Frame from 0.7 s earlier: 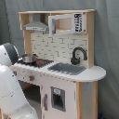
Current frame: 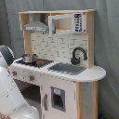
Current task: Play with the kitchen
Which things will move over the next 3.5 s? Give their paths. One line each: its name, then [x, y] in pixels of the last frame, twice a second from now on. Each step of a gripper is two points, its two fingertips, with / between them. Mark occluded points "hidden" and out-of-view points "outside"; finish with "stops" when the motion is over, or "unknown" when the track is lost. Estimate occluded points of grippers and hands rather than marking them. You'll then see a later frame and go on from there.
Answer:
gripper: [14, 99]/[14, 99] [15, 94]/[16, 97] [14, 92]/[14, 98] [16, 88]/[17, 94] [16, 86]/[18, 92] [16, 85]/[18, 90] [15, 83]/[17, 88] [15, 80]/[18, 86]

